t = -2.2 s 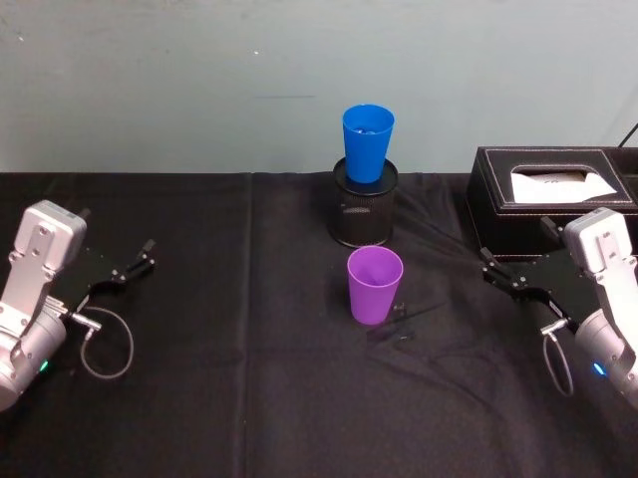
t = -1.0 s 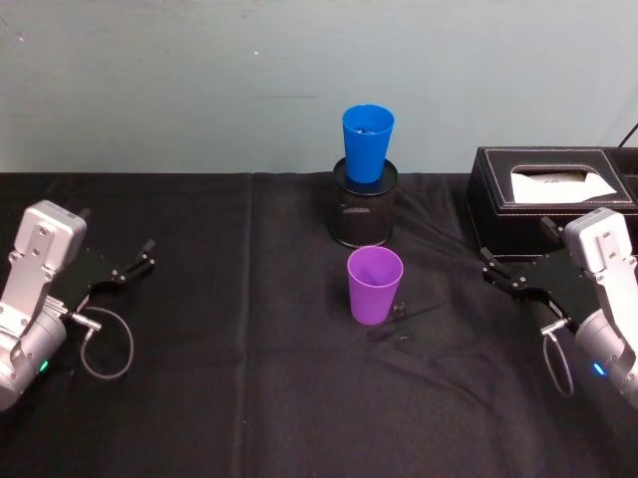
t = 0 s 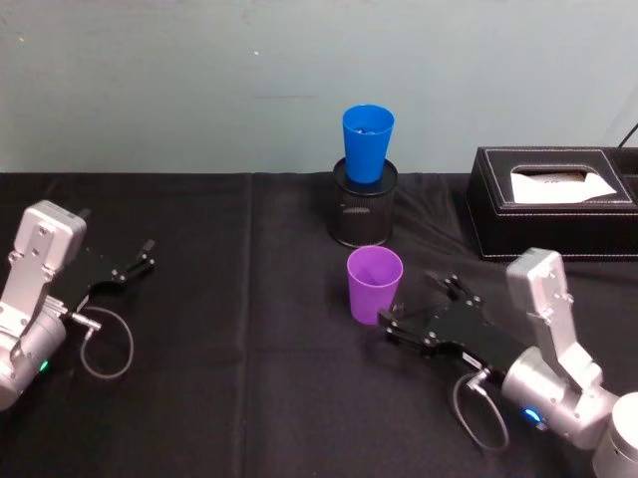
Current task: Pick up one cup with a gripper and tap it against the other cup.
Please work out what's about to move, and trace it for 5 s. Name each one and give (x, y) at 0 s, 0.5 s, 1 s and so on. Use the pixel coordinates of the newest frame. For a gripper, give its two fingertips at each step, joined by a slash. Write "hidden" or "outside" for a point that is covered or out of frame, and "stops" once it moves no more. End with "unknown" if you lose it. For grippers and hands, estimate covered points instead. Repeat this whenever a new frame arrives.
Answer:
purple cup: (374, 284) (374, 282) (375, 280) (377, 274) (391, 257) (404, 239) stops
robot's right gripper: (382, 315)/(427, 278) (351, 293)/(396, 261) (340, 283)/(383, 255) (350, 269)/(384, 247) (373, 233)/(409, 211) stops

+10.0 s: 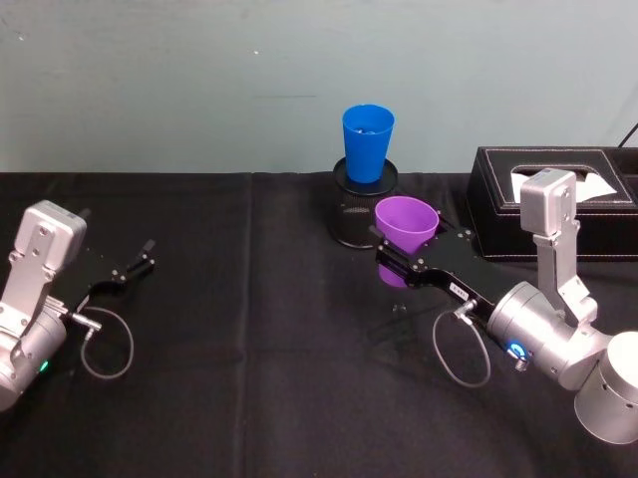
purple cup: (404, 239) (404, 239) (404, 239) (404, 239) (398, 234) (391, 227) (384, 221) (383, 192) (379, 175) (376, 170) (376, 170)
robot's right gripper: (373, 233)/(408, 211) (373, 233)/(408, 211) (373, 233)/(408, 211) (373, 233)/(408, 211) (373, 233)/(408, 211) (370, 235)/(406, 213) (353, 212)/(388, 192) (356, 178)/(393, 163) (348, 163)/(385, 149) stops

